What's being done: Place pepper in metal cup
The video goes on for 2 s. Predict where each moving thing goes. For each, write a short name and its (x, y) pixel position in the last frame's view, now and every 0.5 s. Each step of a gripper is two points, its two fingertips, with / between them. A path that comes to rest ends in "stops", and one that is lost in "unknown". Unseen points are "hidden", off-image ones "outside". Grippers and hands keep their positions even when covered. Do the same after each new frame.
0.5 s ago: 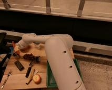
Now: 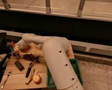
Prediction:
orange-red pepper: (15, 48) (15, 48) (15, 51) (15, 51) hidden
robot's right gripper: (18, 50)/(18, 49) (17, 50)/(17, 49) (15, 52)/(19, 50) (13, 55)/(21, 51) (13, 55)/(21, 51)

